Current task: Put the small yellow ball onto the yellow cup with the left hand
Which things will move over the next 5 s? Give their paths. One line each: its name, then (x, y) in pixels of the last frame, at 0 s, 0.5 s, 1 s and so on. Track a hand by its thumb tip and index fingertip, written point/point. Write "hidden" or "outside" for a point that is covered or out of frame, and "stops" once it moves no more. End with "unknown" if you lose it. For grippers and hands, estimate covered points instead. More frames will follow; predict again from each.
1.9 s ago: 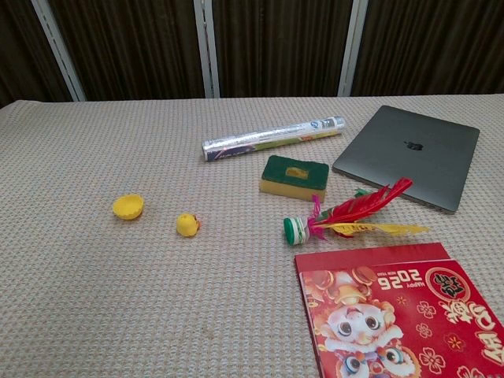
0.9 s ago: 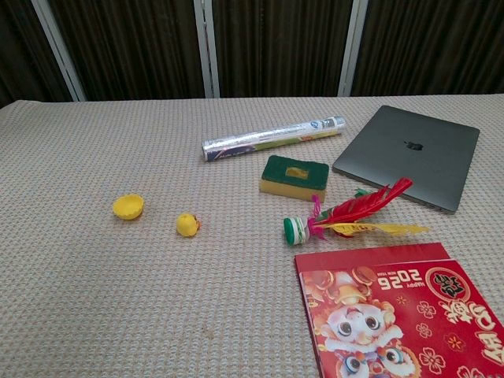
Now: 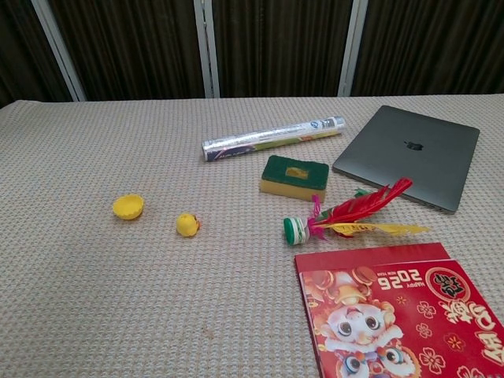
left robot hand: outside outside (43, 212)/(59, 172) (72, 226)/(86, 189) (98, 231)/(110, 197) (118, 232)/(128, 202) (144, 228)/(152, 199) (152, 231)/(160, 205) (162, 232)/(169, 209) (173, 232)/(180, 211) (182, 234)/(189, 214)

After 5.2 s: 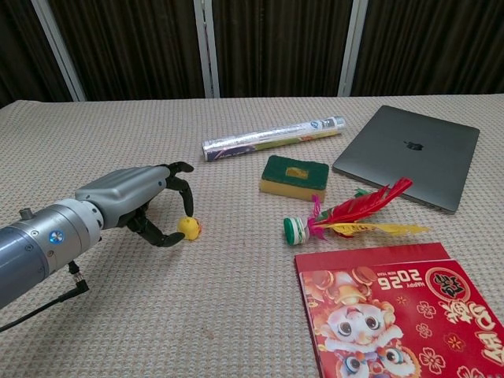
small yellow ball toy: (189, 228) (187, 228) (190, 229) (191, 229) (192, 228) (187, 222) (159, 190) (121, 182) (103, 194) (96, 205) (109, 195)
left robot hand: (184, 235)/(190, 216) (180, 234)/(187, 215) (184, 239)/(191, 220) (189, 239)/(197, 218) (190, 238)/(197, 218) (186, 232)/(192, 212) (158, 200)/(164, 181) (120, 192)/(127, 173) (102, 204)/(109, 186) (95, 214)/(101, 196) (109, 205)/(113, 187)

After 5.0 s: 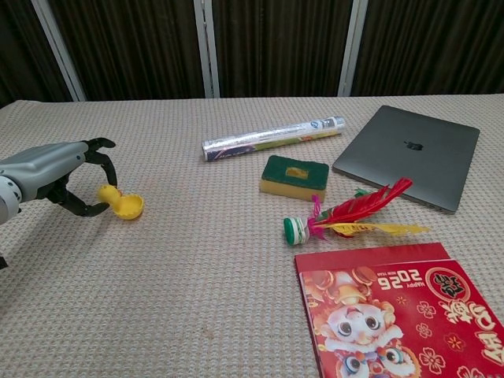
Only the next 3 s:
small yellow ball toy: (109, 195) (125, 204) stops
left robot hand: (109, 205)/(113, 187) (125, 213)/(130, 195) (130, 213)/(135, 194) (128, 217)/(132, 194) outside outside outside

